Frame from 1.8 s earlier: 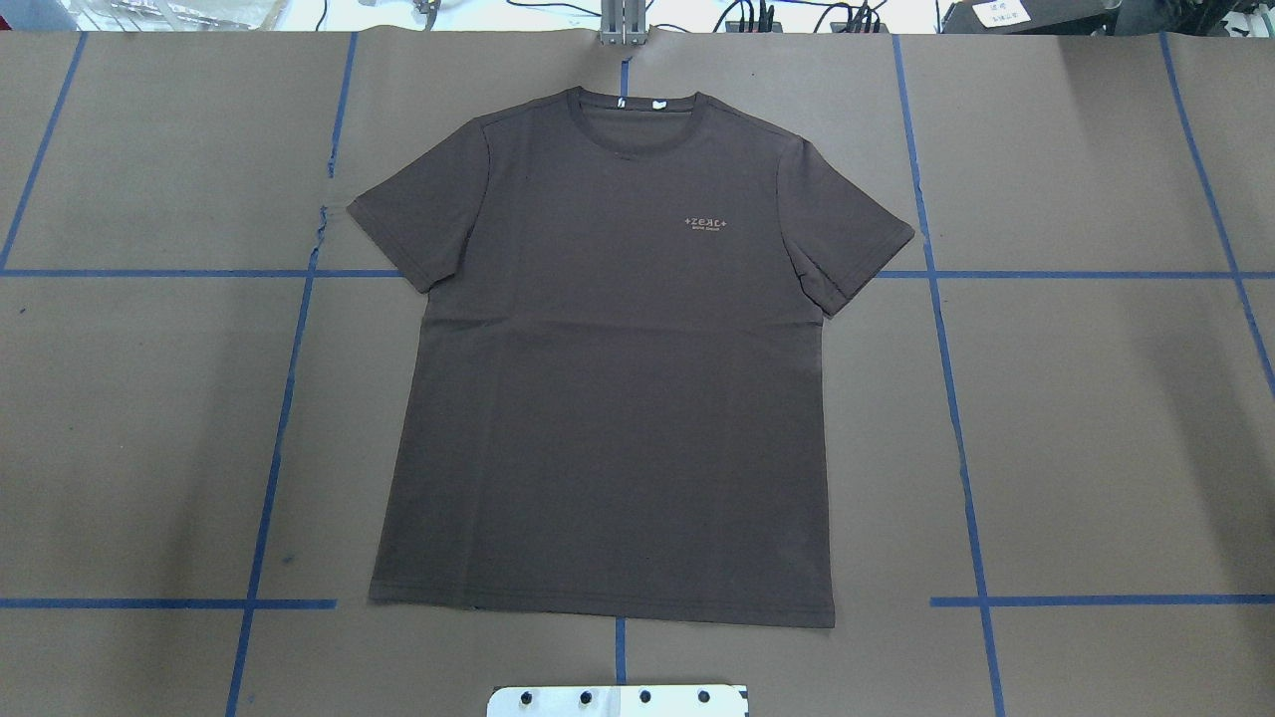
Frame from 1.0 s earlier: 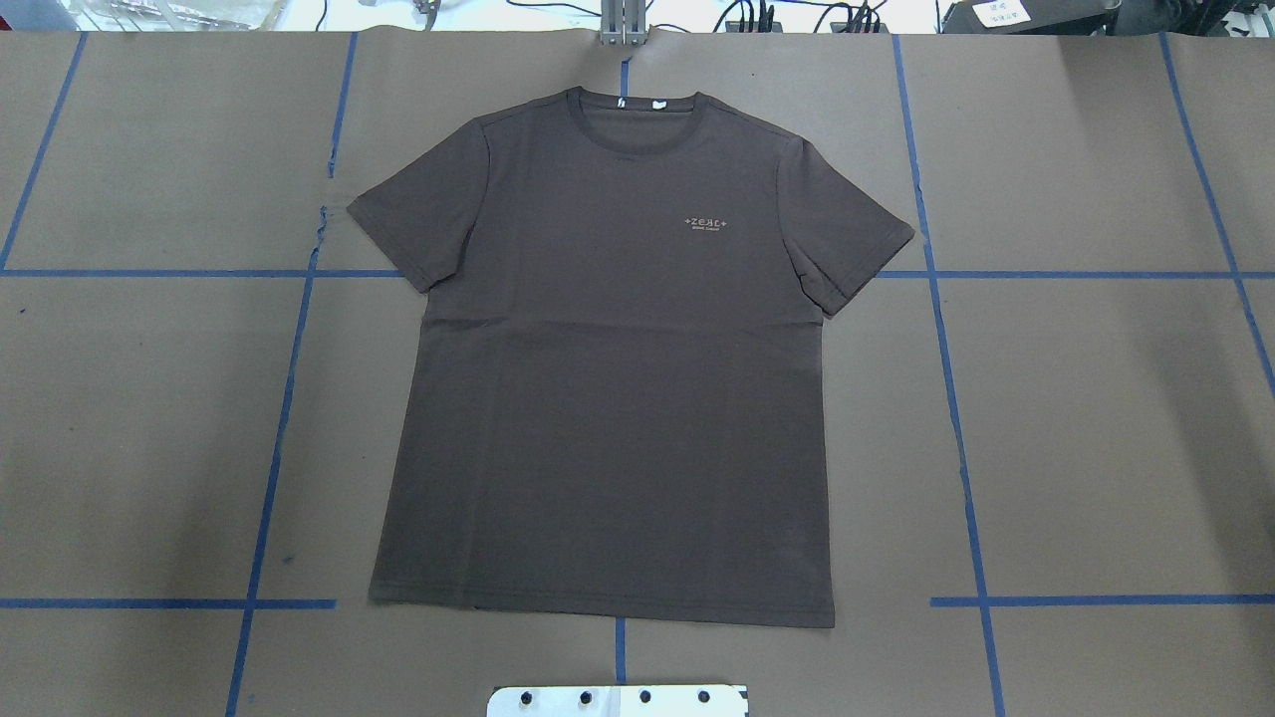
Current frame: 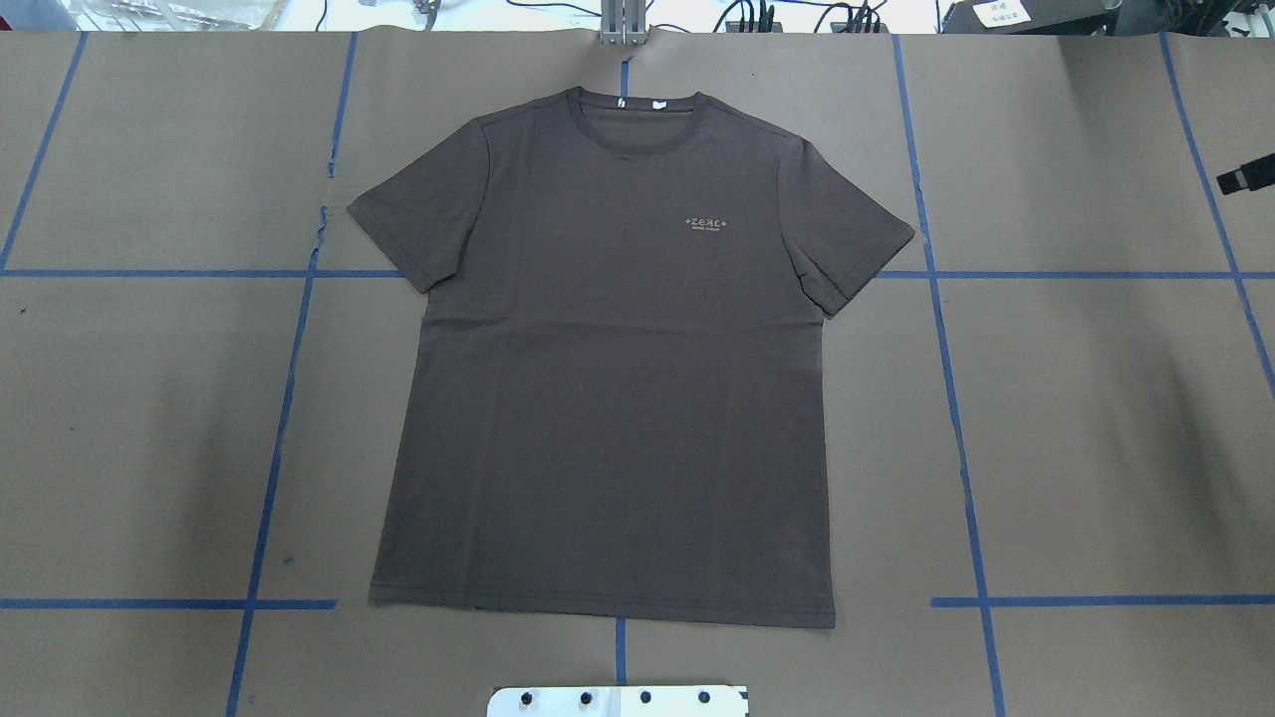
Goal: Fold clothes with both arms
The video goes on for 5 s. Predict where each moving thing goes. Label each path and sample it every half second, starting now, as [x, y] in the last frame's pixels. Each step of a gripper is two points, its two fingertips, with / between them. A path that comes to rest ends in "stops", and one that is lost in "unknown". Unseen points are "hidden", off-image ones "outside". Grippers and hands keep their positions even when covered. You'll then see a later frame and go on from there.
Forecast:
robot's right gripper: [1221, 187]/outside [999, 138]/[1067, 136] [904, 166]/[960, 169] [875, 204]/[920, 205] [870, 219]/[912, 219] [872, 224]/[909, 224] [874, 226]/[911, 226] [883, 225]/[891, 225] [852, 202]/[853, 202] [758, 193]/[759, 193] [728, 198]/[731, 198]

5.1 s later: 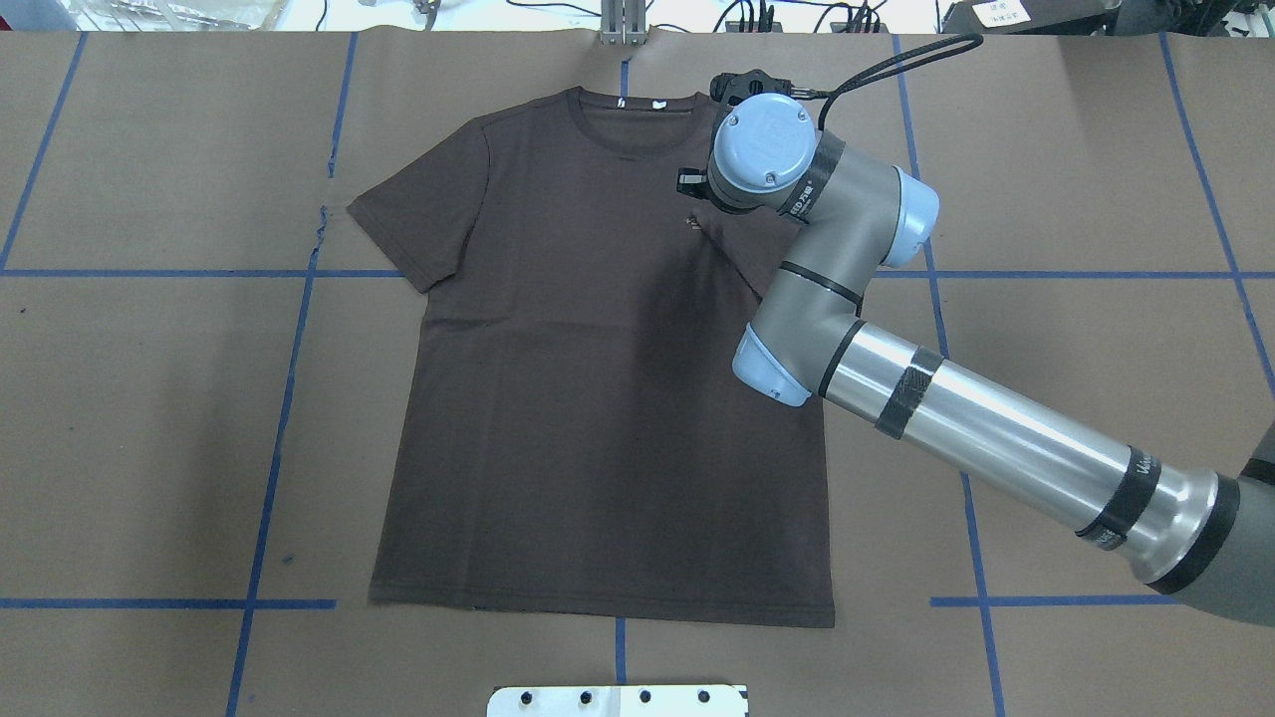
robot's left gripper: outside outside outside/[7, 134] [154, 135]/[215, 140] [301, 171]/[339, 170] [342, 194]/[377, 193] [346, 199]/[379, 199] [351, 203]/[375, 203] [372, 195]/[373, 195] [450, 188]/[451, 187] [516, 211]/[518, 211]
robot's right gripper: [722, 197]/[729, 198] [711, 167]/[762, 168] [854, 138]/[923, 133] [985, 129]/[1051, 119] [1010, 132]/[1076, 122] stops

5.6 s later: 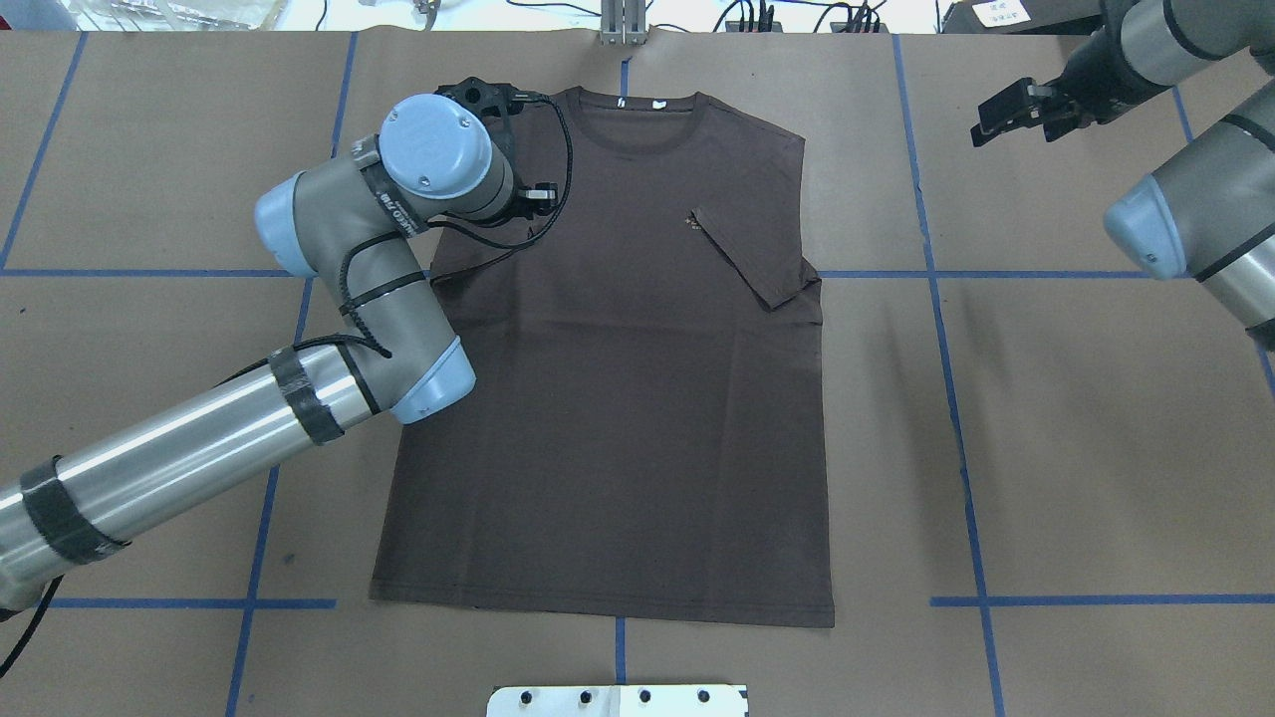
robot's left gripper: [500, 213]/[526, 213] [432, 238]/[505, 240] [396, 315]/[470, 320] [357, 451]/[429, 455] [372, 565]/[418, 563] [368, 576]/[408, 574] [366, 578]/[404, 576] [382, 580]/[394, 580] [393, 580]/[394, 580] [404, 580]/[406, 580] [409, 581]/[411, 581]
robot's right gripper: [977, 141]/[1044, 135] [887, 242]/[958, 250] [827, 412]/[902, 427] [820, 525]/[897, 540] [816, 541]/[894, 555] [815, 540]/[893, 554] [815, 539]/[892, 554] [814, 539]/[892, 553] [809, 548]/[887, 562] [814, 578]/[879, 596] [801, 594]/[857, 608]

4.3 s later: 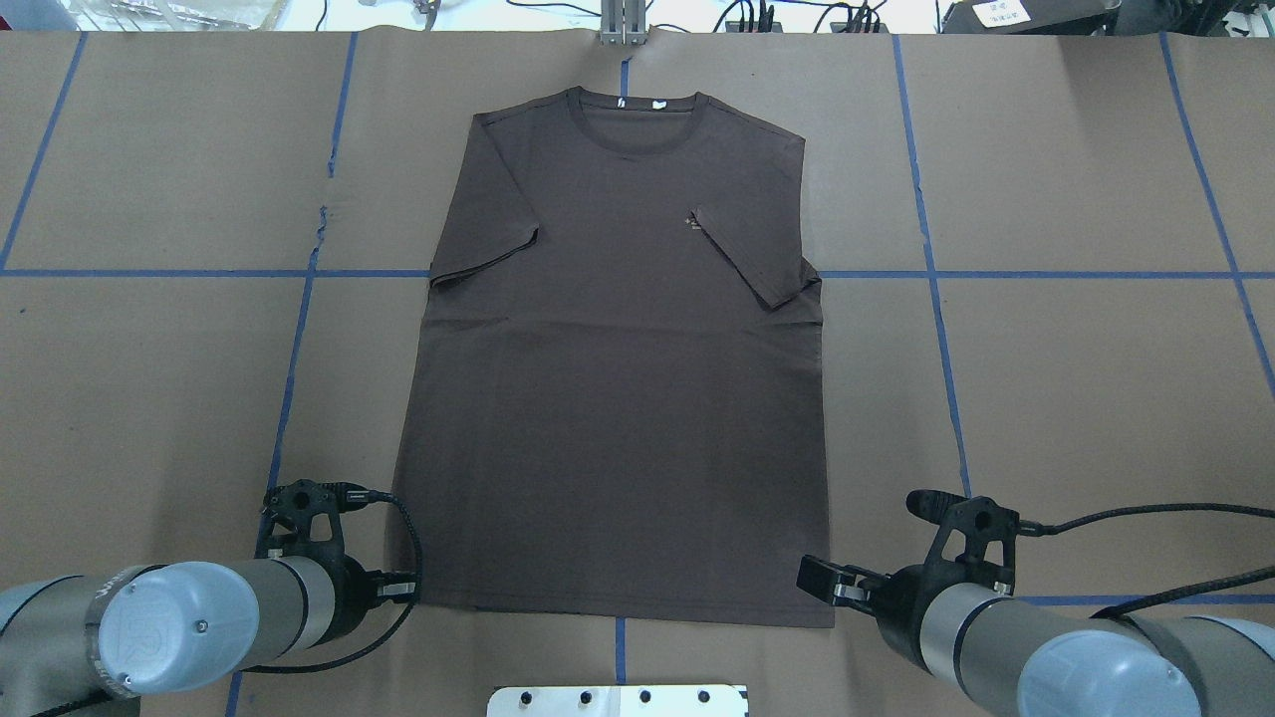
dark brown T-shirt: [618, 364] [618, 364] [618, 364] [618, 364] [618, 364] [618, 364] [622, 387] [628, 418] [627, 415] [620, 343] [615, 317]
robot's left gripper: [398, 580]/[399, 580] [407, 580]/[409, 580] [411, 581]/[413, 581] [411, 581]/[412, 581] [410, 581]/[411, 581] [409, 580]/[411, 580] [412, 582]/[414, 582] [379, 619]/[381, 619] [377, 540]/[379, 540] [361, 348]/[363, 348] [375, 238]/[377, 238]
robot's right gripper: [808, 564]/[882, 581] [807, 588]/[865, 604] [803, 598]/[853, 610] [807, 604]/[848, 614] [812, 609]/[845, 616] [821, 612]/[826, 613] [826, 599]/[828, 599] [886, 609]/[889, 610] [912, 548]/[914, 548] [897, 362]/[899, 363] [848, 257]/[850, 258]

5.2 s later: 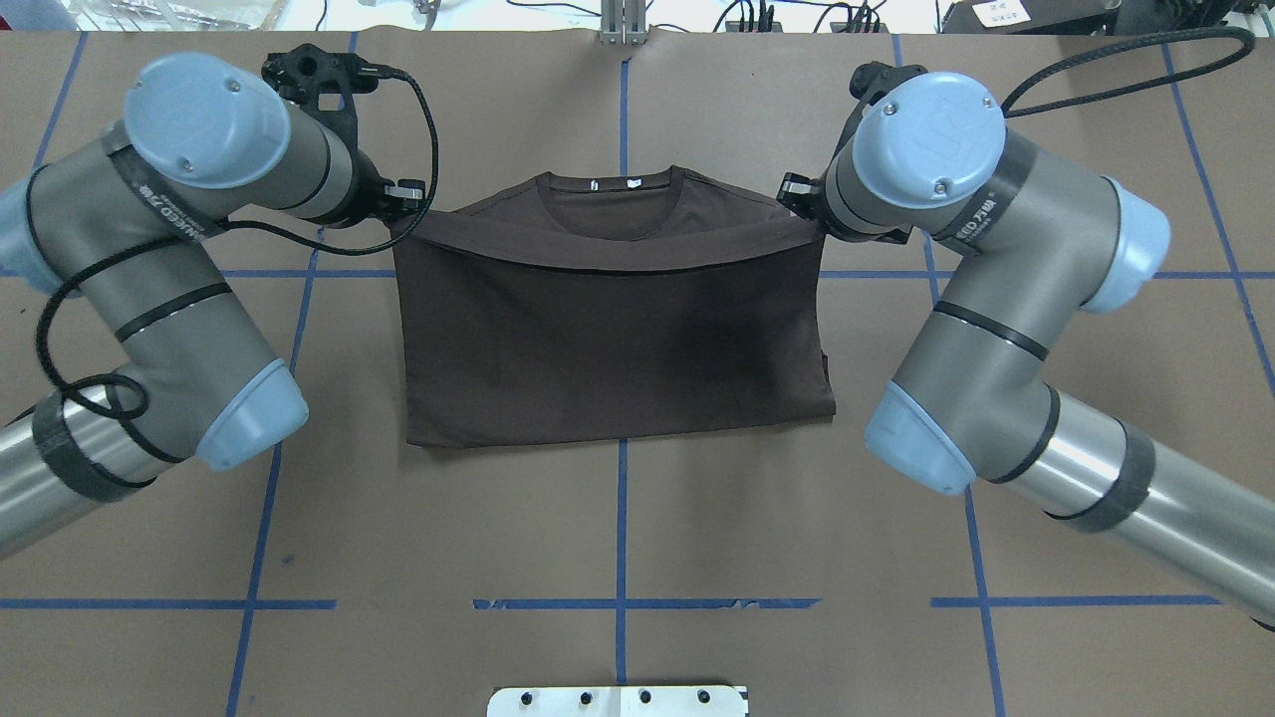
dark brown T-shirt: [614, 313] [615, 304] [616, 303] [616, 303] [616, 303] [616, 303] [616, 302] [617, 301] [616, 301] [574, 292] [508, 269]
robot's left gripper: [391, 211]/[393, 211] [413, 196]/[414, 196] [421, 205]/[423, 206] [396, 214]/[442, 217] [383, 326]/[450, 336] [387, 391]/[440, 394] [410, 401]/[430, 401] [412, 407]/[429, 407] [415, 398]/[417, 398] [358, 332]/[360, 332] [304, 189]/[306, 190]
robot's right gripper: [826, 223]/[828, 224] [802, 193]/[804, 194] [802, 208]/[803, 208] [776, 206]/[819, 214] [772, 204]/[843, 213] stops

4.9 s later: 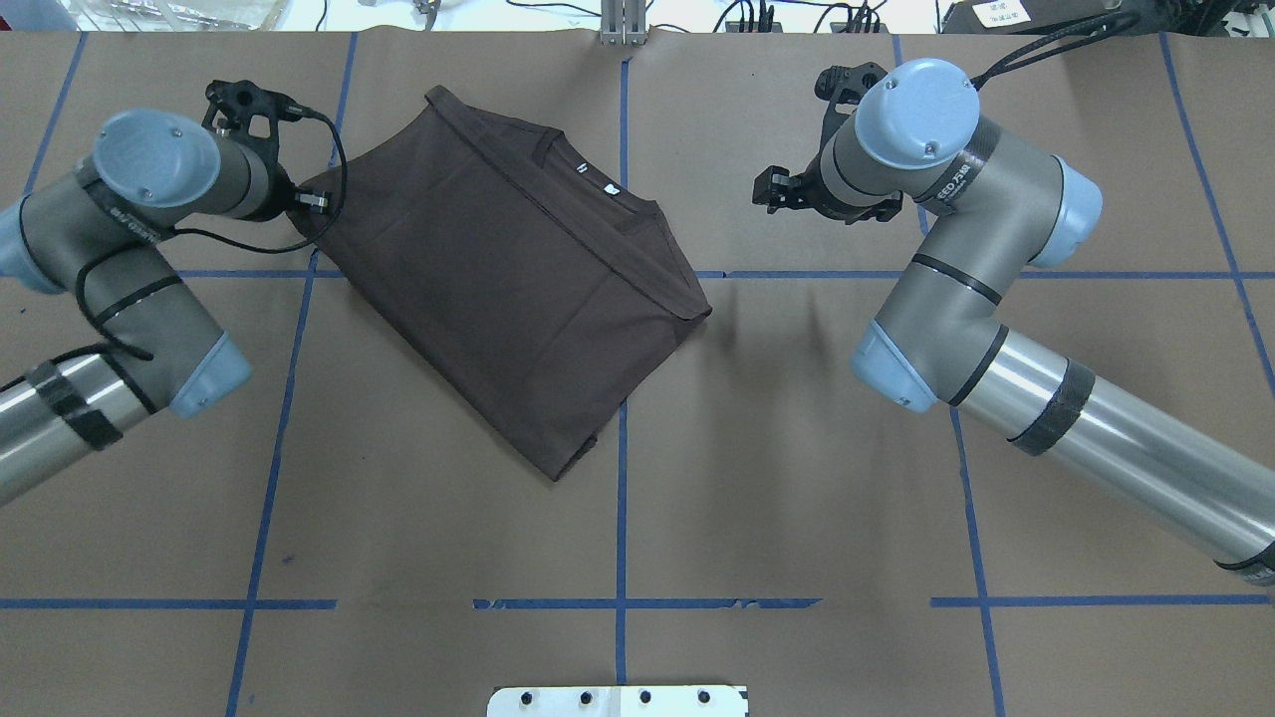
dark brown T-shirt: [510, 273] [494, 237] [487, 230] [484, 229] [484, 229] [484, 229] [484, 229] [485, 229] [503, 248] [539, 285] [599, 343]
robot's left gripper: [303, 202]/[305, 203] [332, 111]/[334, 112] [306, 85]/[343, 92] [276, 87]/[342, 103] [277, 87]/[343, 103] [278, 88]/[344, 104] [278, 89]/[344, 104] [278, 90]/[344, 105] [279, 89]/[345, 104] stops
robot's right gripper: [773, 207]/[844, 217] [770, 205]/[841, 215] [751, 201]/[822, 212] [678, 174]/[741, 188] [627, 194]/[669, 205] [627, 230]/[653, 236] [629, 248]/[654, 253] [637, 256]/[640, 257] [633, 253]/[634, 253] [678, 344]/[679, 345] [751, 443]/[752, 443]

